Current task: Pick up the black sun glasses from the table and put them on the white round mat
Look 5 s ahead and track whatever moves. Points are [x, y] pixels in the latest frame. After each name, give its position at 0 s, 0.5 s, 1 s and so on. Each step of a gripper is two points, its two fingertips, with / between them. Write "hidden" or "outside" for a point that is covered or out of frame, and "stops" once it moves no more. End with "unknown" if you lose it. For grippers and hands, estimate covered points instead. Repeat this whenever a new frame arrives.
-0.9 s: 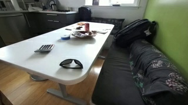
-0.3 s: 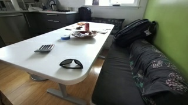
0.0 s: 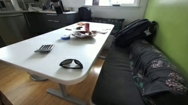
black sunglasses: [71, 64] [71, 64] [71, 64] [71, 64] [72, 63] [74, 59] [66, 50] [65, 49] [62, 39] [58, 30] [59, 30]
gripper: [61, 13]/[62, 10] [53, 30]/[58, 23] [63, 48]/[67, 39] [70, 62]/[73, 53] [73, 63]/[75, 58] [75, 59]/[75, 58] [64, 49]/[64, 48] [65, 49]/[65, 48] [61, 39]/[60, 38] [57, 30]/[56, 30] [55, 29]/[54, 29]

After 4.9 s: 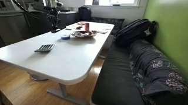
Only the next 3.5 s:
black sunglasses: [58, 30] [60, 30] [62, 30] [63, 30] [63, 32] [63, 34] [61, 35] [59, 36]
gripper: [57, 29]/[55, 29] [50, 29]/[49, 29] [60, 29]/[58, 29] [62, 31]/[60, 31] [61, 33]/[60, 33] [62, 34]/[61, 34] [64, 34]/[58, 33] [57, 24]/[48, 25]

